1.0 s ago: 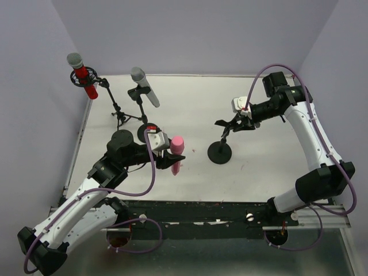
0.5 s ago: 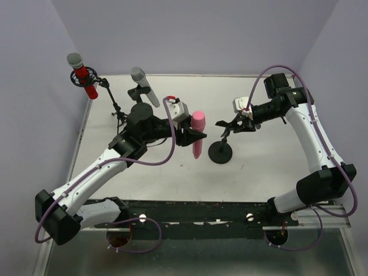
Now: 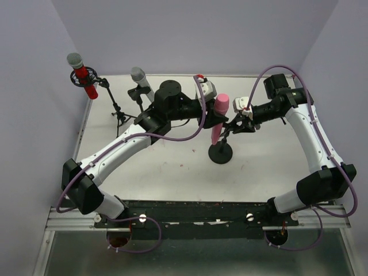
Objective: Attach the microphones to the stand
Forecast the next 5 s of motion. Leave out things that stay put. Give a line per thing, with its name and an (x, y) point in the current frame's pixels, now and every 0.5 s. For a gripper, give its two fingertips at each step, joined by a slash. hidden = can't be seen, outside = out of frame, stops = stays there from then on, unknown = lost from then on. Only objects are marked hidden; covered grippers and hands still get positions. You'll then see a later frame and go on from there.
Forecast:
pink microphone: (219, 118) (223, 122) (223, 120) (225, 119) (226, 118) (227, 117) (227, 117) (218, 114) (187, 105) (178, 89) (169, 83)
black round-base microphone stand: (221, 144) (222, 144) (223, 144) (223, 144) (224, 143) (224, 143) (224, 143) (221, 144) (198, 136) (189, 122) (183, 117)
robot's left gripper: (225, 108)/(228, 118) (229, 112)/(232, 122) (229, 110)/(233, 120) (230, 110)/(234, 120) (216, 98)/(228, 118) (179, 124)/(192, 142) (159, 139)/(173, 160) (150, 148)/(165, 167) (146, 146)/(162, 164) (137, 143)/(156, 157) (136, 142)/(155, 156)
robot's right gripper: (232, 132)/(231, 124) (232, 131)/(231, 124) (232, 140)/(228, 121) (231, 141)/(231, 120) (236, 137)/(239, 118) (234, 145)/(238, 127) (225, 143)/(227, 130) (218, 138)/(218, 138) (193, 129)/(193, 129) (184, 116)/(184, 115) (175, 110)/(175, 109)

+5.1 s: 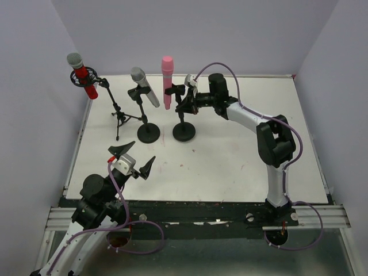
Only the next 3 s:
pink microphone: (167, 82) (174, 91) stops
robot's left gripper: (136, 142)/(154, 156) (135, 142)/(154, 155) (136, 142)/(155, 155) (123, 129)/(145, 135) (117, 134)/(138, 137) (117, 135)/(138, 139) (116, 137)/(138, 141)
robot's right gripper: (175, 110)/(175, 109) (180, 126)/(182, 114) (193, 126)/(198, 111) (237, 115)/(254, 106) (256, 120)/(275, 121) (261, 116)/(280, 119) (261, 116)/(281, 119)

